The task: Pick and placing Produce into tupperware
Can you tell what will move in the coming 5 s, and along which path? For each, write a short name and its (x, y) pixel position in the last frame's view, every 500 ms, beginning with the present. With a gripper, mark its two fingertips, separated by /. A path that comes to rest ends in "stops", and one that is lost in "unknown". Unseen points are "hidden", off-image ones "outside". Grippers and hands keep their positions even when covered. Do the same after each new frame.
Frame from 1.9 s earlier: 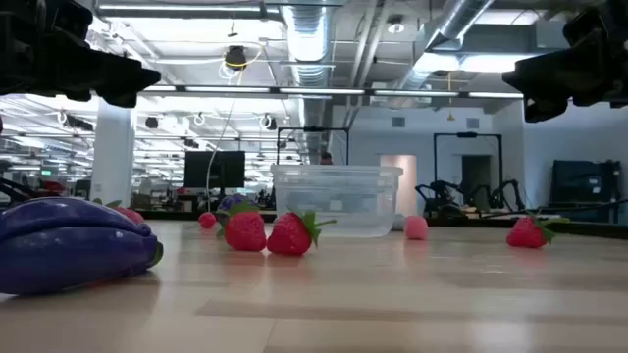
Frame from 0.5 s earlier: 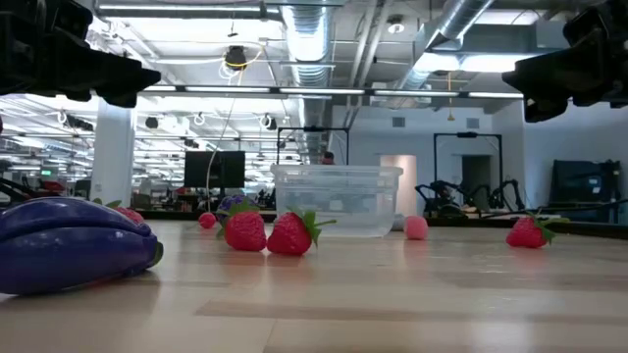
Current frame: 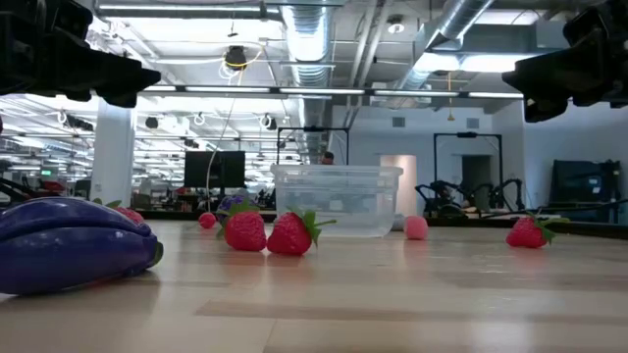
robot's left gripper: (159, 78)/(142, 70) (159, 78)/(142, 70) (158, 33)/(141, 13) (158, 18)/outside (168, 51)/(161, 24) (170, 86)/(167, 61) (170, 85)/(168, 63) (165, 52)/(164, 31) (169, 57)/(165, 35) (169, 60)/(166, 38) (170, 82)/(168, 61)
robot's right gripper: (515, 70)/(502, 80) (515, 70)/(502, 80) (515, 70)/(502, 80) (515, 62)/(502, 74) (517, 19)/(506, 41) (502, 42)/(494, 61) (500, 38)/(493, 57) outside/(501, 9) outside (497, 78)/(494, 84) (528, 105)/(526, 125)

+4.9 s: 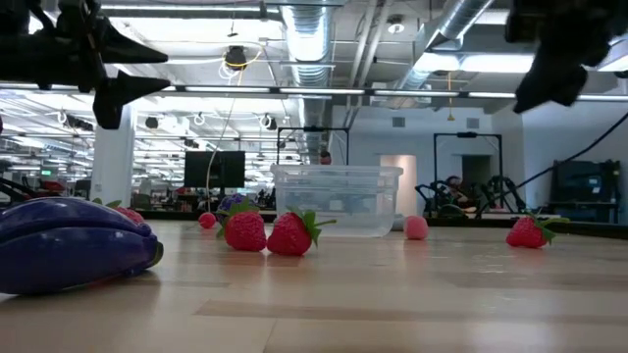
robot's left gripper: (170, 82)/(168, 60) (169, 87)/(168, 66) (168, 97)/(167, 77) (168, 100)/(167, 81) (167, 103)/(167, 83) stops
robot's right gripper: (521, 98)/(518, 114) (535, 142)/(533, 162) (537, 161)/(533, 174) (542, 196)/(537, 203) (534, 210)/(531, 215) (525, 217)/(526, 220) (526, 220)/(526, 223) (529, 223)/(526, 225) (531, 224)/(524, 227) (520, 225)/(515, 227) (526, 243)/(519, 242)

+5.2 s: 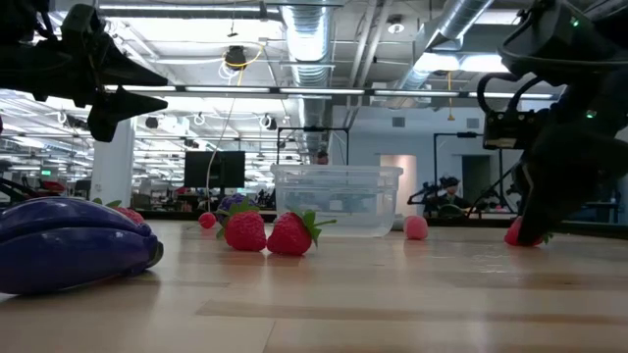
red toy strawberry: (526, 231) (528, 231) (528, 231) (528, 231) (527, 231) (527, 231) (527, 231) (526, 231) (526, 231) (526, 231) (490, 196)

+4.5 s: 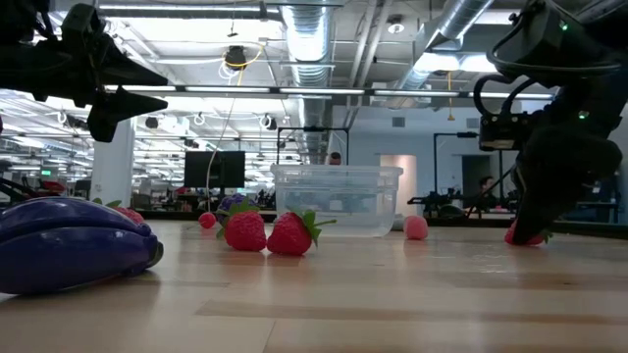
red toy strawberry: (526, 231) (490, 196) (453, 161) (419, 133) (392, 138) (366, 143) (348, 166) (342, 216) (345, 219) stops
robot's right gripper: (520, 240)/(517, 239) (519, 235)/(515, 236) (475, 191)/(473, 197) (402, 115)/(403, 126) (374, 114)/(379, 121) (346, 121)/(353, 129) (336, 147)/(343, 154) (331, 141)/(341, 150) (392, 110)/(395, 124) (460, 136)/(461, 146) (451, 178)/(456, 185)

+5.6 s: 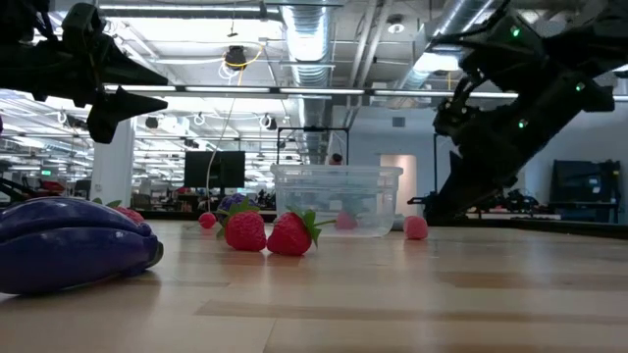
robot's right gripper: (431, 215)/(436, 217) (419, 221)/(428, 223) (413, 218)/(421, 222) (413, 218)/(421, 222) (412, 216)/(419, 221) (410, 216)/(418, 221) (413, 219)/(420, 223) stops

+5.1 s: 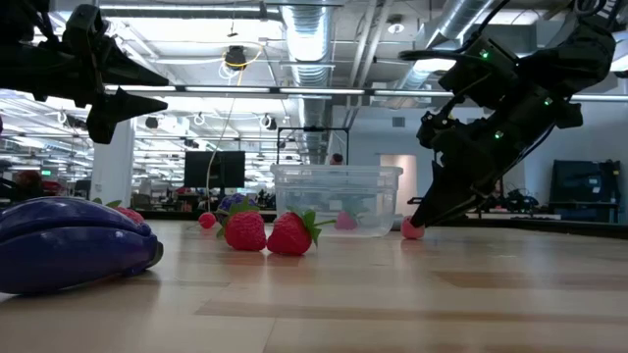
pink round toy fruit: (413, 227) (426, 219) (436, 202) (426, 146) (386, 111) (348, 148) (349, 189) (350, 222) stops
robot's right gripper: (416, 221)/(419, 224) (424, 222)/(428, 225) (442, 198)/(444, 202) (430, 134)/(432, 142) (385, 99)/(389, 106) (351, 144)/(357, 148) (342, 136)/(350, 144) (392, 115)/(393, 130) (520, 54)/(504, 86) (623, 77)/(581, 111) outside

